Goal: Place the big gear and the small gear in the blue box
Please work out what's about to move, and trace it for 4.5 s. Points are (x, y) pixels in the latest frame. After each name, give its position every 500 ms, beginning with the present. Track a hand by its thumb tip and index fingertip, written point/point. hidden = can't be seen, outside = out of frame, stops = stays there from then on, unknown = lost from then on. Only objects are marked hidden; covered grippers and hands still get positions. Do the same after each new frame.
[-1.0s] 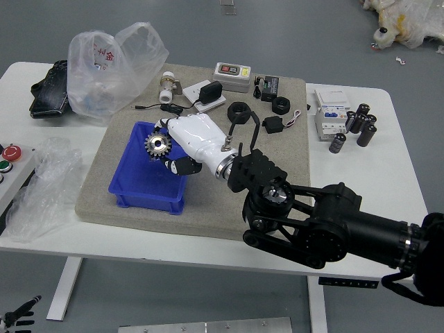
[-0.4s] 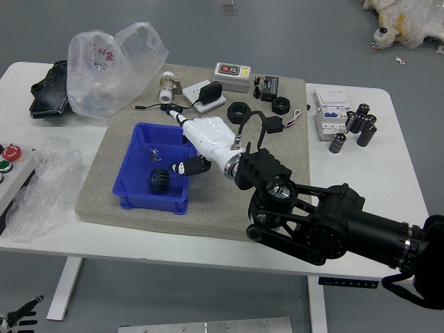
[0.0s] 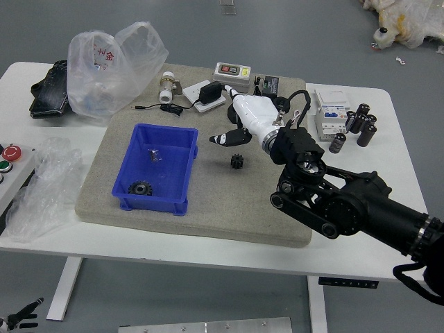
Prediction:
small black gear: (237, 162) (237, 162) (237, 162) (236, 148) (174, 121) (149, 159) (166, 180) (161, 176) stops
right robot hand: (210, 139)/(223, 86) (229, 173)/(239, 128) (233, 172)/(240, 154) (234, 157)/(239, 141) (175, 131)/(176, 113) (152, 171)/(150, 149) (155, 176)/(151, 118) (192, 130)/(205, 82) (270, 94)/(267, 72) (343, 81)/(306, 73)
left robot hand: (42, 300)/(37, 316) (43, 298)/(37, 315) (42, 296)/(37, 312) (43, 295)/(38, 311) (43, 296)/(38, 311) (45, 297)/(40, 313) (44, 295)/(39, 311) (54, 302)/(48, 317) (66, 309)/(60, 323) outside

